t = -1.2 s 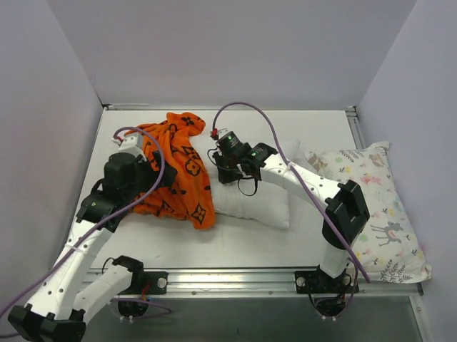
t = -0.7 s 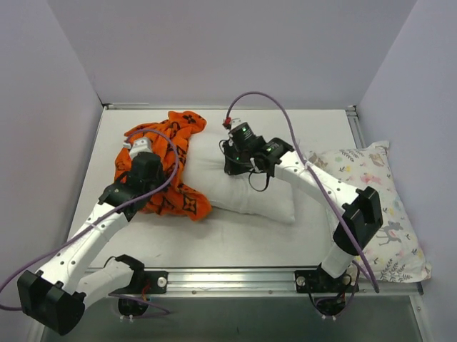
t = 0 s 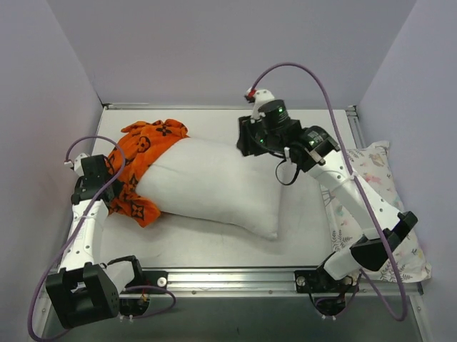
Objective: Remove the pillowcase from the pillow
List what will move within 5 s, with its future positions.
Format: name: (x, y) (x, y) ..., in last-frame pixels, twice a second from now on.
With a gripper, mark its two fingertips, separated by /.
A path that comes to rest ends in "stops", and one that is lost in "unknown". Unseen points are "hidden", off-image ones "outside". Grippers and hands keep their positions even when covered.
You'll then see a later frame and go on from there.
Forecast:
orange patterned pillowcase: (141, 170) (143, 170) (143, 165) (156, 164) (163, 167) (172, 164) (173, 160) (172, 155) (174, 157) (166, 166) (168, 168)
white pillow: (216, 185) (221, 185) (220, 169) (239, 157) (243, 168) (252, 170) (252, 173) (247, 177) (243, 181) (257, 173) (262, 148)
robot's left gripper: (117, 188)/(117, 188) (127, 187)/(127, 187) (132, 182)/(132, 182) (131, 171)/(131, 171) (125, 174)/(133, 168) (133, 159)/(154, 148) (166, 186)/(189, 180) (144, 182)/(144, 182) (134, 176)/(134, 176) (119, 171)/(119, 171) (112, 167)/(112, 167)
robot's right gripper: (238, 146)/(247, 144) (195, 211)/(206, 185) (206, 174)/(208, 172) (226, 149)/(229, 147) (231, 157)/(234, 156) (248, 157)/(251, 155) (246, 154)/(249, 152) (245, 155)/(248, 154) (249, 154)/(253, 153) (267, 147)/(270, 146) (281, 119)/(285, 118)

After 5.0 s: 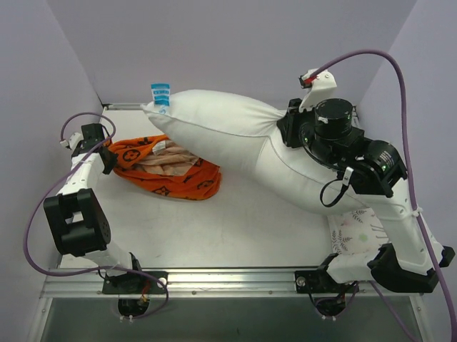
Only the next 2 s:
white pillow: (262, 148) (265, 159) (255, 165) (248, 167) (243, 168)
robot's left gripper: (112, 167)/(112, 167) (115, 174)/(121, 166) (127, 162)/(143, 151) (149, 169)/(168, 167) (154, 190)/(173, 192)
robot's right gripper: (280, 121)/(283, 120) (273, 121)/(276, 121) (220, 161)/(234, 158) (234, 159)/(260, 155) (275, 194)/(302, 192)

